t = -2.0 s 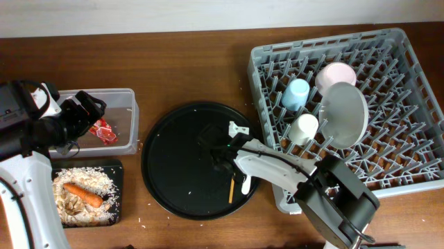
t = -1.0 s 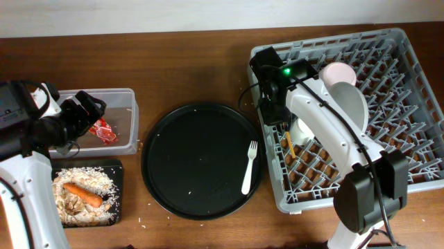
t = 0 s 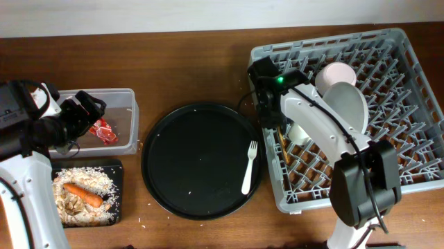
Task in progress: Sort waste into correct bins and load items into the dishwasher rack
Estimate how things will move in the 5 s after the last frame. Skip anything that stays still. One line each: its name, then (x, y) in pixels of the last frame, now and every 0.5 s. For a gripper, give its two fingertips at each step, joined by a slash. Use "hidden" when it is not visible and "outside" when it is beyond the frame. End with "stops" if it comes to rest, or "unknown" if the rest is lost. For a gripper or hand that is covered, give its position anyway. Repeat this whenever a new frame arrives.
white plastic fork: (249, 167) (249, 167) (249, 167) (249, 167) (249, 167) (249, 167) (249, 167) (247, 167) (247, 160) (248, 136) (277, 126)
robot's right gripper: (273, 120)/(284, 117) (246, 130)/(246, 130) (241, 155)/(249, 155) (247, 163)/(257, 164) (247, 163)/(257, 165) (239, 165)/(249, 165) (244, 165)/(252, 165) (246, 166)/(249, 166) (246, 161)/(247, 161) (256, 122)/(256, 122) (282, 117)/(282, 117)

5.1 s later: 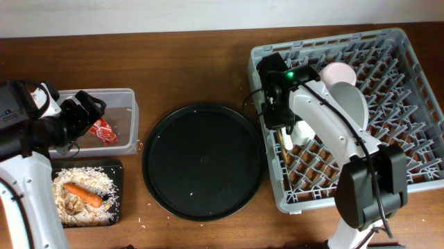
white plastic fork: (283, 124) hidden (275, 136) stops
robot's left gripper: (80, 130)/(104, 104) (79, 129)/(104, 104) (79, 130)/(104, 104) (80, 130)/(104, 104) (79, 129)/(103, 104) (79, 129)/(103, 104) (79, 129)/(103, 104) (79, 129)/(103, 104) (79, 129)/(103, 104) (127, 151)/(166, 156) (125, 160)/(161, 163)
robot's right gripper: (281, 122)/(282, 122) (269, 107)/(297, 101) (265, 100)/(301, 92) (341, 109)/(396, 102) (337, 144)/(375, 145) (316, 146)/(347, 150) (307, 152)/(343, 148) stops

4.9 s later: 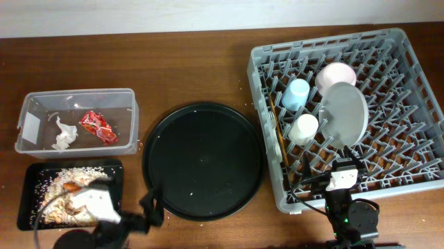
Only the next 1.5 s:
robot's left gripper: (122, 177)/(159, 180) (136, 154)/(168, 155) (117, 157)/(155, 159) (115, 157)/(153, 160)

